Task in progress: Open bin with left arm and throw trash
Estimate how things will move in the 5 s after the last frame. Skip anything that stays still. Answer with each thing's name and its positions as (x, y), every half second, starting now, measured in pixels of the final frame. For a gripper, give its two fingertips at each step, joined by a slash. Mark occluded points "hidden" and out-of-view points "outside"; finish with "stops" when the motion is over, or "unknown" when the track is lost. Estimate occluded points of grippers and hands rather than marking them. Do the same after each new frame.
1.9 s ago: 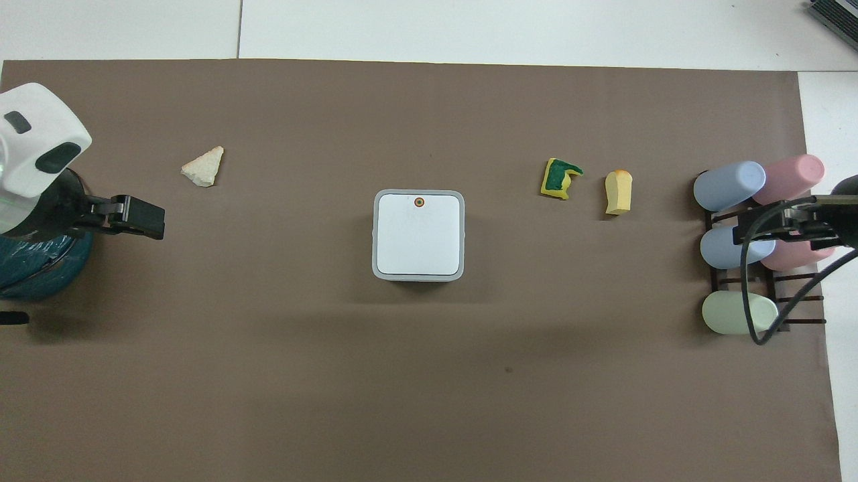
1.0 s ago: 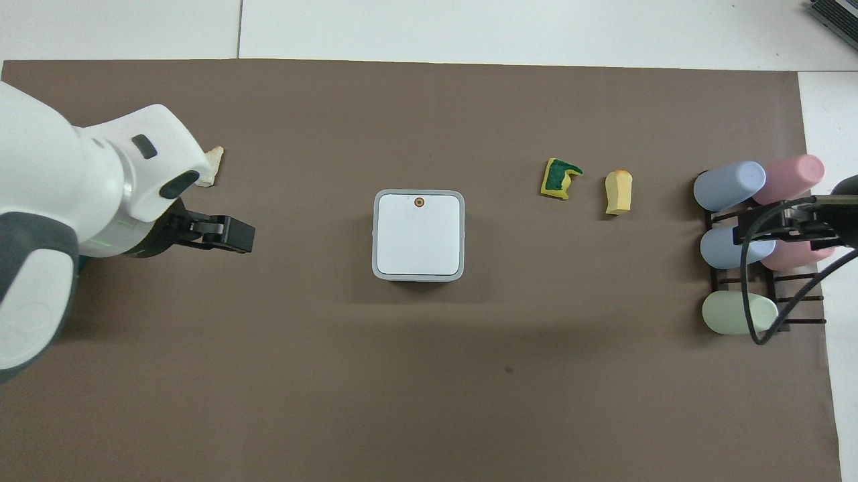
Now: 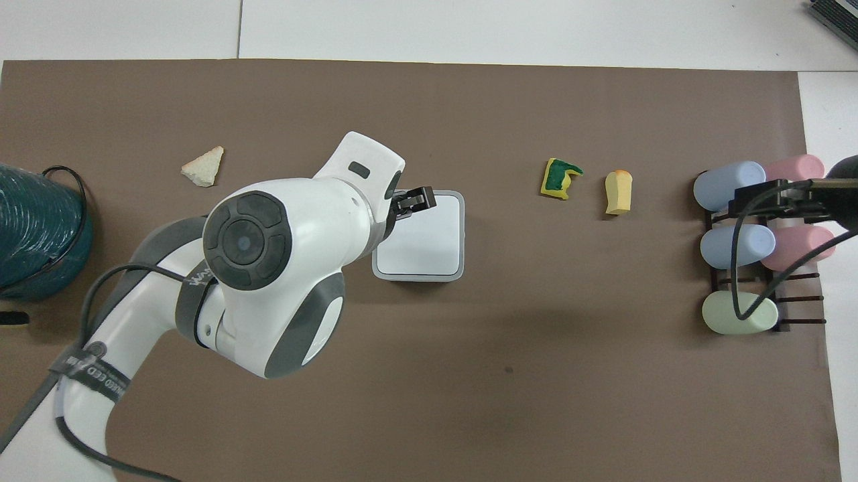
white bin lid: (418, 234) (418, 234) (418, 234) (418, 234) (418, 234) (418, 240) (418, 264) stops
pale yellow chunk: (618, 191) (618, 191) (618, 191) (618, 191) (619, 186) (639, 173) (585, 164) (458, 179) (414, 214) (405, 233) (400, 226)
robot's left gripper: (421, 198)/(374, 212) (410, 197)/(409, 197) (425, 195)/(425, 195) (421, 196)/(421, 196) (423, 197)/(422, 197) (405, 187)/(405, 188) (334, 168)/(333, 168) (278, 142)/(242, 147) (236, 145)/(182, 144) (219, 143)/(171, 145) (224, 160)/(178, 161)
robot's right gripper: (806, 215)/(735, 210) (721, 186)/(662, 184) (661, 180)/(612, 178) (640, 195)/(599, 193) (620, 190)/(615, 190) (644, 177)/(641, 177) (584, 168)/(582, 166) (461, 182)/(459, 180) (415, 214)/(413, 212) (412, 233)/(409, 230) (422, 244)/(398, 219)

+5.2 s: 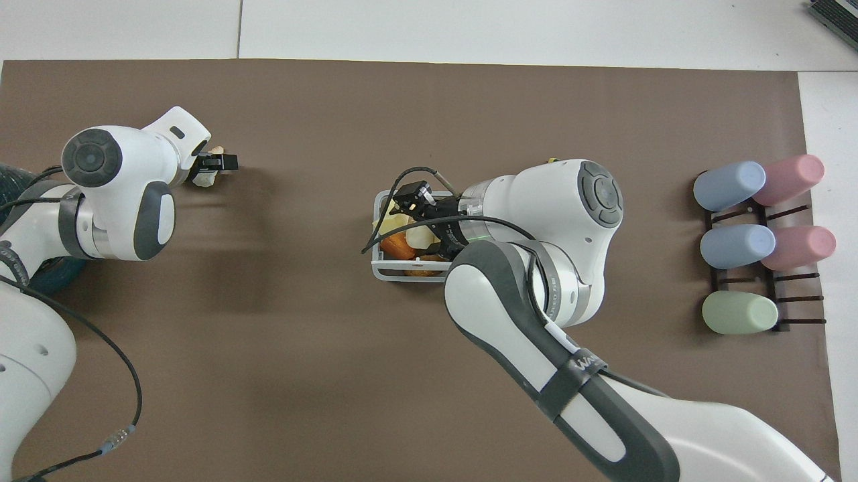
off-white crumpled scrap: (204, 167) (204, 179) (209, 180) (231, 182) (276, 192) (364, 221) (415, 233) (418, 236) stops
green and yellow sponge: (560, 178) (560, 178) hidden hidden (560, 178) (560, 178) (560, 178) (557, 174) (553, 169) (522, 173) (441, 199)
robot's left gripper: (226, 161)/(180, 163) (219, 163)/(194, 164) (217, 168)/(203, 168) (232, 160)/(224, 159) (283, 174)/(274, 175) (366, 202)/(358, 205) (411, 213)/(404, 216) (423, 204)/(390, 220) (365, 187)/(331, 204) (244, 179)/(202, 187) (148, 190)/(101, 188)
robot's right gripper: (427, 248)/(396, 213) (429, 248)/(395, 211) (432, 245)/(394, 213) (477, 203)/(435, 172) (592, 167)/(544, 152) (616, 170)/(570, 169) (588, 175)/(546, 177) (558, 176)/(546, 177) (554, 170)/(552, 170) (516, 164)/(514, 164) (435, 201)/(433, 200)

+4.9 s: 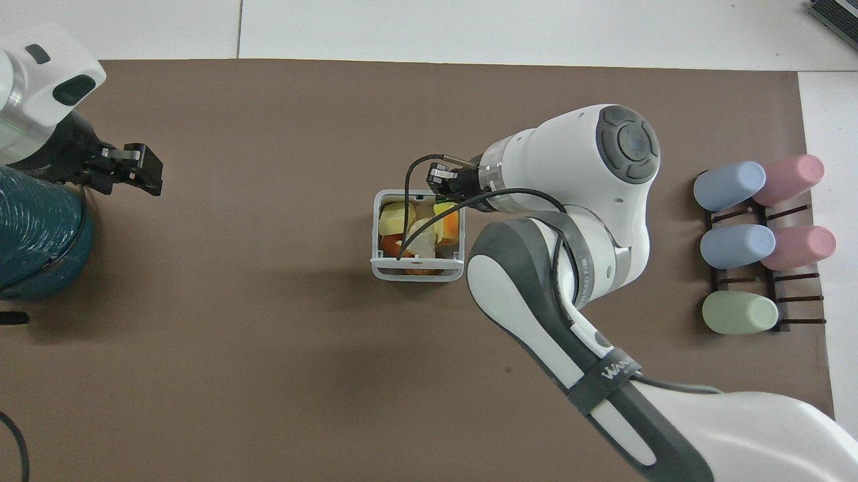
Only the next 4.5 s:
green and yellow sponge: (446, 195) (405, 218) (398, 228) (397, 231) (398, 228) stops
robot's left gripper: (155, 187)/(108, 186) (155, 203)/(109, 199) (171, 199)/(109, 195) (182, 192)/(116, 194) (183, 192)/(116, 194) (180, 191)/(113, 194) (178, 190)/(111, 193) stops
robot's right gripper: (443, 196)/(441, 195) (404, 216)/(402, 215) (402, 226)/(397, 223) (418, 234)/(380, 212) (423, 227)/(378, 202) (523, 176)/(470, 160) (653, 163)/(592, 151) (756, 203)/(684, 191) (841, 225)/(763, 217) (823, 230)/(747, 229)

